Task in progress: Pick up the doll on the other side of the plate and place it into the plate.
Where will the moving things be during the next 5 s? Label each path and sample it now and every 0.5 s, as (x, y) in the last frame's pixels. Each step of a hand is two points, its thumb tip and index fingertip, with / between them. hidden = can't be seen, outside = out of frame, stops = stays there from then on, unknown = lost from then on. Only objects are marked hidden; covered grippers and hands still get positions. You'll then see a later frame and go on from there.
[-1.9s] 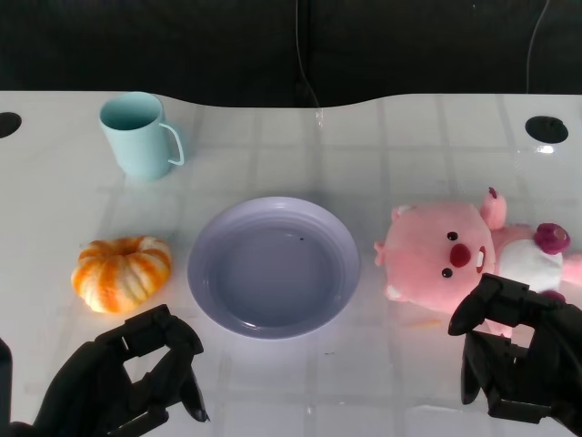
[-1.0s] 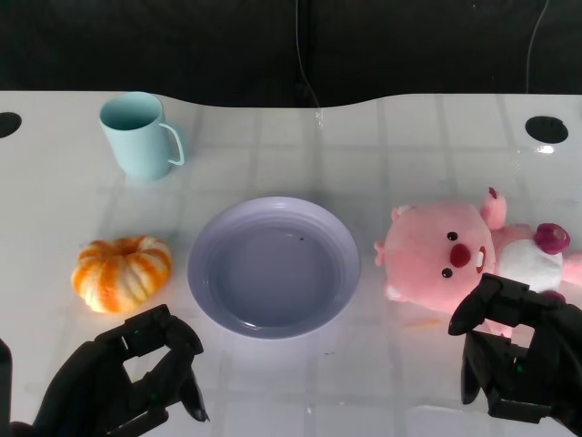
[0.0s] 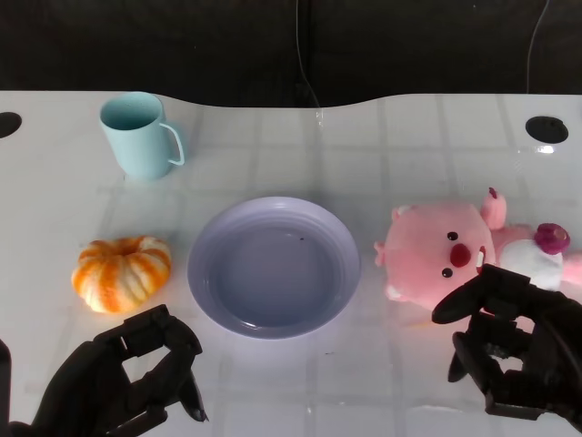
pink plush doll: (476, 260) (476, 260) (476, 260) (476, 260) (476, 260) (476, 258) (476, 255) (476, 252) (476, 244) (475, 235) (473, 236)
right robot hand: (457, 336)/(436, 318) (452, 355)/(436, 281) (469, 359)/(452, 249) (491, 347)/(472, 224) (500, 329)/(483, 209) (500, 319)/(485, 207) (498, 310)/(486, 208) (496, 301)/(486, 209) (495, 285)/(486, 204) (494, 269)/(485, 199) (492, 267)/(484, 202)

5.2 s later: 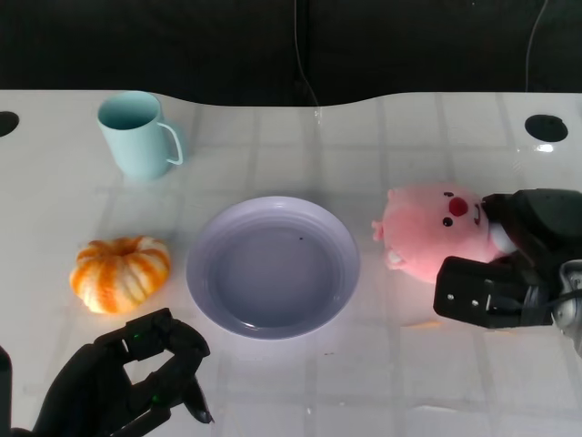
pink plush doll: (473, 236) (471, 239) (469, 229) (465, 214) (460, 190) (381, 197) (313, 211) (284, 229) stops
right robot hand: (491, 266)/(484, 203) (487, 270)/(481, 205) (487, 259)/(482, 196) (487, 242)/(482, 182) (483, 219)/(477, 157) (407, 224)/(397, 163) (343, 235)/(330, 178) (313, 242)/(294, 184) (302, 236)/(275, 170) (312, 244)/(285, 170) (347, 279)/(316, 220)

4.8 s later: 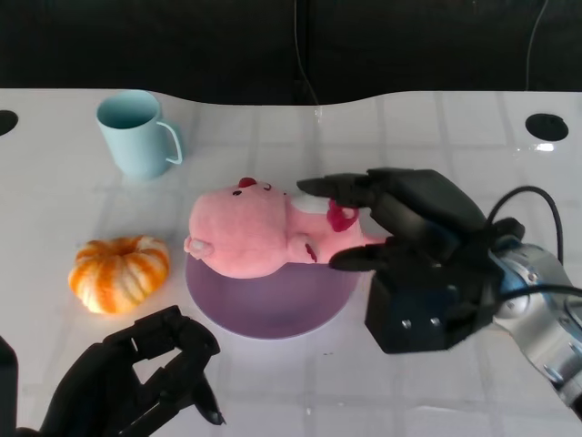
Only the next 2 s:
right robot hand: (331, 262)/(299, 185) (372, 304)/(340, 273) (407, 335)/(377, 334) (433, 352)/(409, 353) (458, 368)/(441, 372)

